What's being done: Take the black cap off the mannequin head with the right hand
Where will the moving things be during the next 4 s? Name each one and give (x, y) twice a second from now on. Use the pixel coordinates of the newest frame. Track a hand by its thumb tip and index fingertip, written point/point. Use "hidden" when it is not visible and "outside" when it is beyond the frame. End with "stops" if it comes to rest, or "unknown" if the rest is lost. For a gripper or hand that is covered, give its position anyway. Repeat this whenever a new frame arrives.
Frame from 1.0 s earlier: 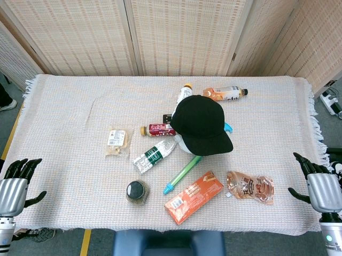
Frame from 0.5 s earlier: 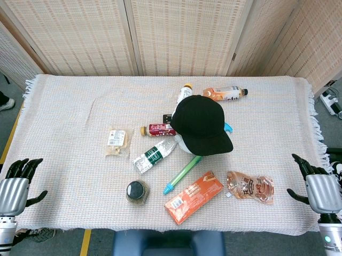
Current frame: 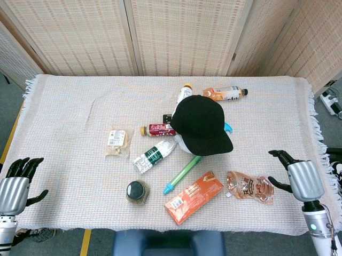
black baseball cap: (201, 125) (201, 125) (201, 124) (203, 116) (211, 103) (230, 100) (249, 116) (248, 128) (247, 134)
left robot hand: (48, 190)/(44, 158) (46, 190)/(42, 158) (46, 191)/(42, 160) (48, 191)/(44, 160) (51, 191)/(48, 160) (54, 191)/(51, 159) (56, 192)/(54, 160) stops
right robot hand: (268, 178)/(269, 152) (234, 159)/(231, 137) (220, 154)/(220, 138) (222, 142)/(223, 130) (227, 126)/(230, 108) (239, 116)/(245, 101) (254, 132)/(258, 118) (252, 152)/(251, 132) (251, 163)/(248, 127)

